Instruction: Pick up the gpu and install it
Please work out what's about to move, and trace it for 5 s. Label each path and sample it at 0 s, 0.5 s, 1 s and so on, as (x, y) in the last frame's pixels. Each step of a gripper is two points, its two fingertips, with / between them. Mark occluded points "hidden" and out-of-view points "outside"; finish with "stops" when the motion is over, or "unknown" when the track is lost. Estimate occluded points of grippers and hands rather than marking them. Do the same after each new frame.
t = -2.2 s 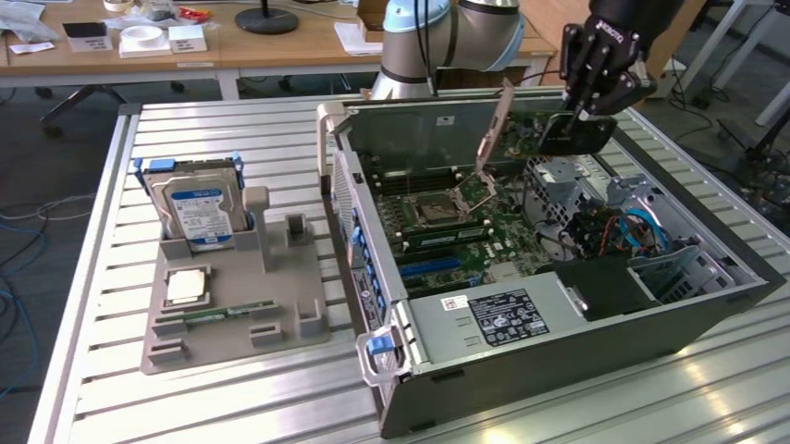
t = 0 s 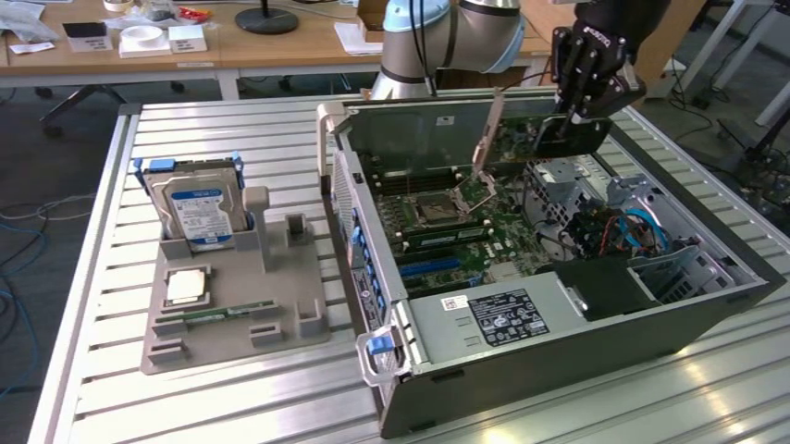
green graphics card with metal bracket: (538, 139) (537, 141) (535, 142) (534, 143) (532, 144) (530, 144) (528, 145) (526, 146) stops
gripper: (557, 125)/(564, 134) (557, 125)/(564, 134) (556, 128)/(562, 137) (554, 132)/(561, 141) (552, 132)/(559, 141) (548, 133)/(554, 142) (545, 133)/(552, 142) (545, 134)/(552, 143) (543, 137)/(550, 146) stops

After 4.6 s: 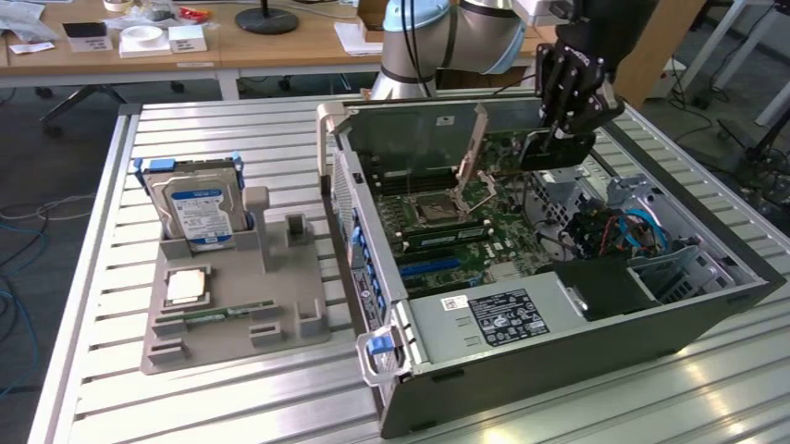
green graphics card with metal bracket: (523, 149) (523, 151) (521, 153) (518, 158) (515, 164) (510, 169) (507, 172) (504, 172) (502, 173) stops
gripper: (542, 139)/(549, 148) (542, 140)/(549, 149) (542, 143)/(548, 152) (538, 148)/(545, 157) (534, 154)/(540, 163) (529, 158)/(535, 167) (525, 161)/(531, 170) (523, 162)/(529, 172) stops

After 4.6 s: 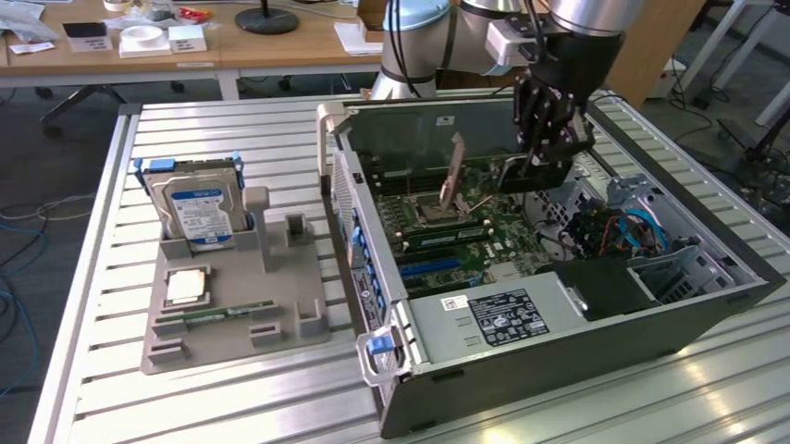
green graphics card with metal bracket: (500, 174) (497, 176) (494, 178) (491, 180) (488, 185) (485, 189) (483, 192) (483, 194) (482, 196) (479, 198) (476, 201)
gripper: (521, 163)/(527, 172) (516, 164)/(522, 174) (513, 165)/(519, 175) (510, 170)/(516, 179) (506, 176)/(512, 185) (503, 180)/(508, 189) (502, 182)/(507, 191) (502, 184)/(507, 194) (501, 186)/(506, 195) stops

